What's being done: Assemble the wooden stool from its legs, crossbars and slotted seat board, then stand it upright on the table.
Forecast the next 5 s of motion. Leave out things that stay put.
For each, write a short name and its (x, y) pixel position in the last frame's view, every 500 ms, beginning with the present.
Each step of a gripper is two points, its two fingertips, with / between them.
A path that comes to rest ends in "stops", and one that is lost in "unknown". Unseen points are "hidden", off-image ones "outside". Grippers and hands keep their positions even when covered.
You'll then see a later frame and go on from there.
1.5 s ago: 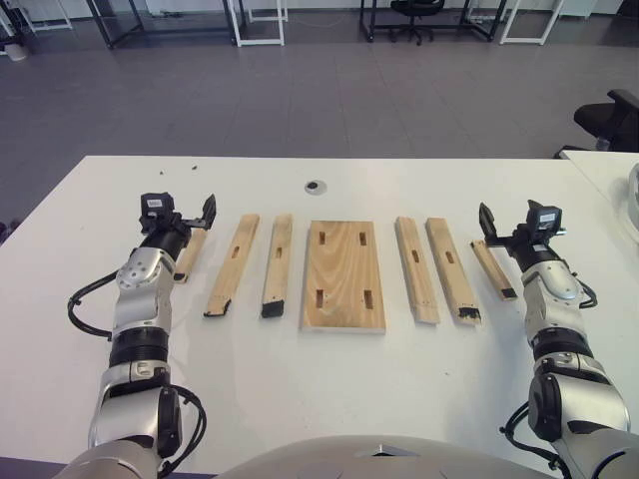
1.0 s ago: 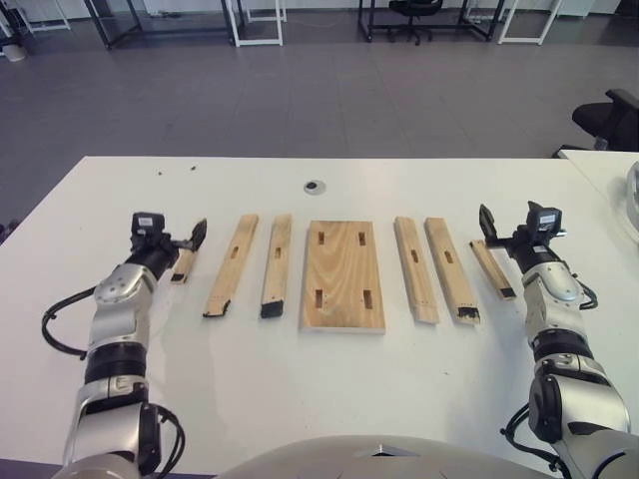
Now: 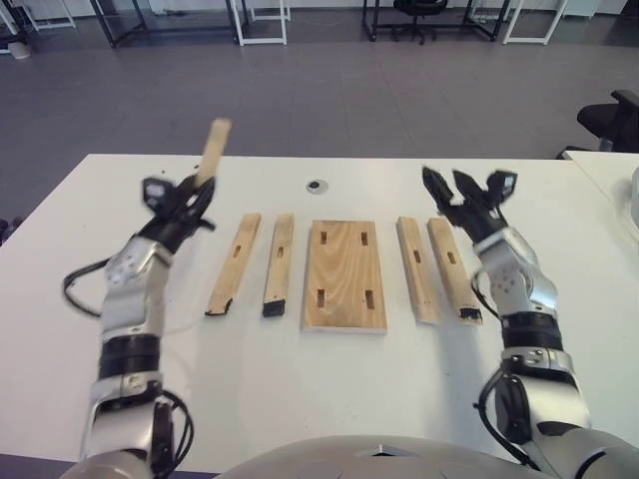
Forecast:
short wooden crossbar: (212, 157) (282, 168) (351, 179) (421, 190) (441, 233) (433, 232) (433, 233) (428, 219) (422, 202) (399, 184) (382, 187)
wooden leg with slot: (417, 270) (417, 270) (417, 270) (417, 270) (417, 270) (423, 268) (425, 268) (417, 252) (406, 233) (371, 211) (350, 213)
left gripper: (196, 175)/(214, 178) (237, 172)/(257, 181) (279, 169)/(300, 184) (321, 166)/(342, 187) (297, 172)/(326, 190) (296, 174)/(324, 191) (295, 174)/(324, 191) (302, 169)/(324, 178) (312, 162)/(324, 161) (325, 157)/(334, 151) (328, 173)/(337, 167)
right gripper: (423, 167)/(453, 170) (426, 167)/(449, 170) (428, 167)/(445, 170) (430, 167)/(440, 171) (448, 214)/(457, 219) (431, 215)/(447, 219) (418, 215)/(445, 215) (409, 222)/(436, 217) (401, 231)/(425, 221) (372, 229)/(394, 211) (354, 235)/(375, 213)

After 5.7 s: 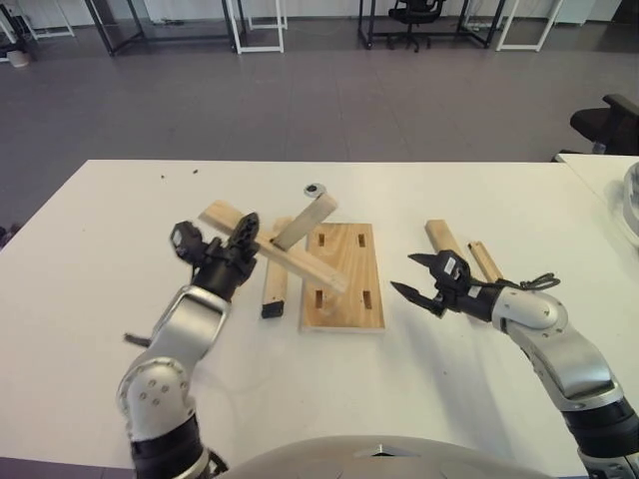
short wooden crossbar: (305, 223) (285, 239) (306, 248) (328, 255) (348, 264) (356, 268) stops
wooden leg with slot: (274, 247) (252, 262) (258, 245) (276, 239) (292, 251) (300, 259) stops
wooden leg with black tip: (278, 265) (278, 265) (276, 266) (276, 266) (276, 265) (276, 265) (274, 227) (270, 163) (309, 118) (364, 152) (423, 235)
left gripper: (248, 221)/(256, 213) (228, 237)/(235, 230) (240, 218)/(259, 214) (263, 215)/(288, 213) (278, 194)/(309, 197) (265, 210)/(295, 219) (252, 212)/(278, 222) (249, 180)/(273, 187) (274, 147)/(299, 162) (278, 170)/(303, 192) (263, 230)/(288, 256)
right gripper: (390, 281)/(407, 255) (372, 299)/(387, 273) (368, 304)/(382, 278) (372, 300)/(386, 273) (398, 262)/(418, 239) (424, 228)/(451, 211) (423, 191)/(450, 179) (412, 142)/(435, 136) (377, 56)/(396, 59) (399, 83)/(413, 89) (461, 191)/(472, 198)

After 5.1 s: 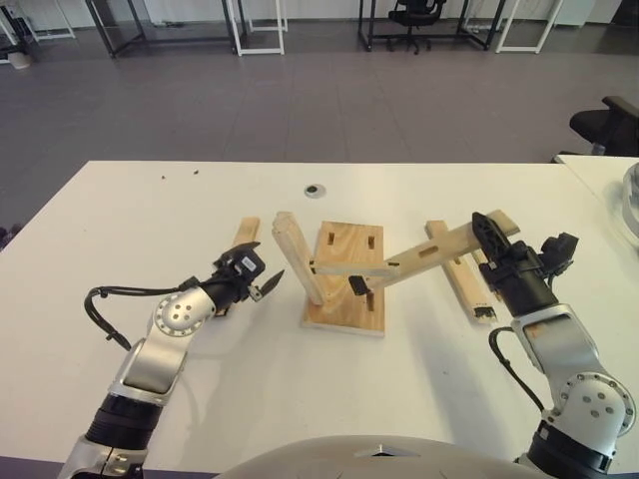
slotted wooden seat board: (348, 278) (348, 278) (372, 273) (370, 263) (368, 261) (366, 262) (362, 259) (360, 255) (360, 253) (360, 251) (368, 253)
short wooden crossbar: (356, 268) (356, 268) (403, 262) (393, 252) (387, 247) (383, 247) (377, 245) (375, 241) (378, 238) (380, 236) (394, 238)
wooden leg with slot: (300, 259) (300, 259) (353, 264) (344, 249) (337, 244) (333, 244) (326, 241) (324, 236) (327, 234) (330, 233) (346, 239)
wooden leg with black tip: (435, 251) (448, 269) (455, 249) (446, 241) (441, 239) (438, 242) (431, 242) (428, 238) (429, 233) (429, 229) (442, 228)
left gripper: (261, 242)/(285, 269) (279, 261)/(304, 286) (316, 257)/(345, 280) (310, 249)/(341, 264) (263, 216)/(300, 228) (287, 168)/(325, 185) (257, 147)/(299, 157) (231, 158)/(274, 162) (255, 173)/(294, 178) (279, 189)/(313, 195) (291, 201)/(328, 208)
right gripper: (473, 213)/(483, 220) (484, 231)/(493, 237) (463, 211)/(479, 217) (413, 239)/(440, 237) (408, 220)/(447, 202) (408, 175)/(449, 154) (447, 180)/(495, 175) (471, 202)/(524, 203) (469, 206)/(520, 200) (466, 210)/(516, 198) (431, 189)/(483, 190)

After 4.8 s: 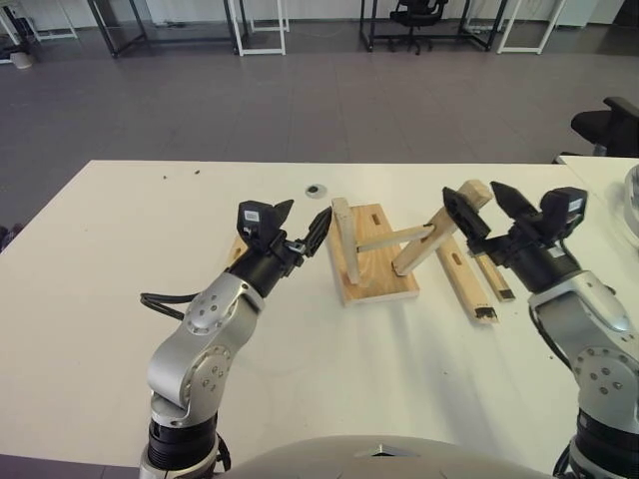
slotted wooden seat board: (368, 253) (368, 253) (366, 253) (351, 264) (336, 274) (349, 301) (372, 319) (383, 301) (383, 272) (376, 277) (354, 289)
short wooden crossbar: (394, 238) (393, 239) (390, 242) (373, 254) (355, 266) (353, 301) (360, 318) (352, 284) (337, 235) (329, 237) (302, 241)
wooden leg with slot: (346, 239) (346, 240) (344, 241) (325, 255) (306, 270) (297, 285) (306, 282) (318, 245) (325, 203) (321, 204) (302, 206)
wooden leg with black tip: (442, 228) (442, 228) (439, 228) (423, 237) (408, 246) (414, 302) (421, 342) (389, 314) (346, 263) (332, 265) (288, 270)
left gripper: (294, 200)/(332, 207) (291, 204)/(327, 210) (295, 208)/(332, 213) (275, 220)/(308, 232) (256, 232)/(285, 252) (253, 305)/(268, 341) (285, 331)/(294, 372) (292, 269)/(307, 300) (273, 235)/(295, 260) (289, 285)/(307, 314) (271, 286)/(287, 318)
right gripper: (444, 188)/(491, 182) (414, 202)/(468, 205) (388, 237)/(439, 234) (400, 245)/(442, 226) (412, 252)/(445, 219) (386, 293)/(394, 246) (390, 290)/(394, 246) (412, 262)/(430, 225) (422, 254)/(446, 220) (430, 242)/(458, 213) (410, 236)/(434, 201)

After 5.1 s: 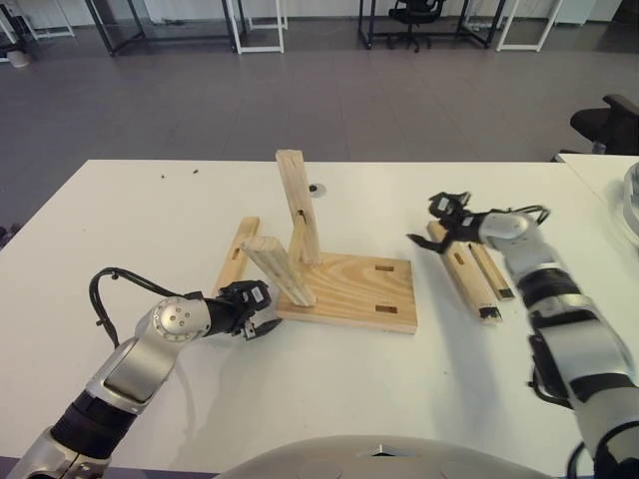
slotted wooden seat board: (349, 291) (368, 285) (359, 284) (353, 282) stops
short wooden crossbar: (297, 242) (358, 201) (357, 199) (356, 199) (356, 199) (356, 199) (356, 199) (356, 199) (356, 199) (355, 200) (352, 202)
wooden leg with slot: (299, 207) (397, 189) (397, 190) (396, 192) (396, 192) (396, 192) (396, 192) (396, 192) (396, 192) (395, 193) (391, 195)
wooden leg with black tip: (280, 270) (318, 198) (317, 193) stops
short wooden crossbar: (492, 271) (492, 271) (492, 271) (491, 271) (471, 192) (419, 76) (362, 87) (255, 177) (202, 235) (206, 233) (207, 232)
left gripper: (268, 286)/(283, 319) (305, 232)/(323, 253) (278, 232)/(303, 248) (255, 213)/(288, 224) (260, 132)/(290, 130) (291, 54)/(311, 40) (314, 58)/(328, 47) (238, 157)/(247, 149) (186, 222)/(193, 216) (192, 219)/(201, 215) (195, 217)/(209, 213)
right gripper: (406, 235)/(429, 199) (397, 260)/(413, 229) (445, 269)/(473, 254) (476, 275)/(505, 270) (464, 204)/(486, 194) (418, 102)/(442, 80) (366, 114)/(386, 89) (382, 176)/(403, 154) (403, 221)/(424, 203) (399, 231)/(419, 213) (401, 234)/(420, 216)

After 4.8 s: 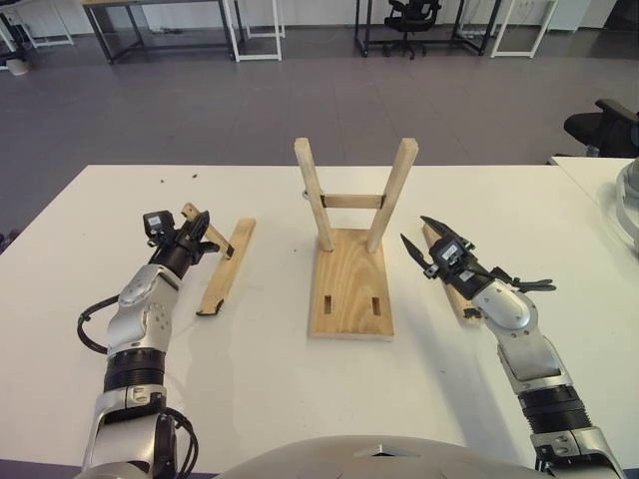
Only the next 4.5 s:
slotted wooden seat board: (353, 282) (353, 282) (353, 282) (353, 282) (353, 282) (353, 282) (353, 282) (353, 282) (366, 278) (373, 276)
short wooden crossbar: (352, 202) (350, 202) (353, 200) (356, 199) (356, 199) (356, 199) (356, 199) (356, 199) (361, 197) (363, 195)
wooden leg with slot: (392, 195) (389, 195) (393, 193) (396, 192) (396, 192) (396, 192) (396, 192) (396, 192) (399, 189) (399, 184)
wooden leg with black tip: (313, 195) (312, 195) (313, 193) (315, 191) (316, 191) (316, 191) (316, 191) (316, 191) (323, 193) (326, 193)
wooden leg with black-edged tip: (227, 266) (215, 268) (215, 263) (216, 258) (174, 55) (344, 70) (363, 131) (448, 276) (464, 256) (442, 247)
short wooden crossbar: (208, 231) (206, 234) (207, 231) (207, 229) (98, 29) (276, 28) (318, 113) (413, 259) (412, 250) (390, 263)
left gripper: (195, 216)/(208, 212) (197, 219)/(211, 216) (197, 243)/(214, 243) (197, 267)/(218, 270) (143, 104)/(184, 112) (284, 109)/(319, 134) (306, 157)/(332, 186) (275, 264)/(302, 300) (275, 260)/(307, 288) (274, 235)/(310, 253)
right gripper: (400, 234)/(420, 216) (401, 236)/(420, 217) (397, 236)/(416, 217) (393, 236)/(412, 217) (420, 36)/(445, 42) (397, 0)/(417, 0) (391, 44)/(411, 51) (476, 227)/(487, 235) (477, 203)/(493, 208) (436, 200)/(454, 198)

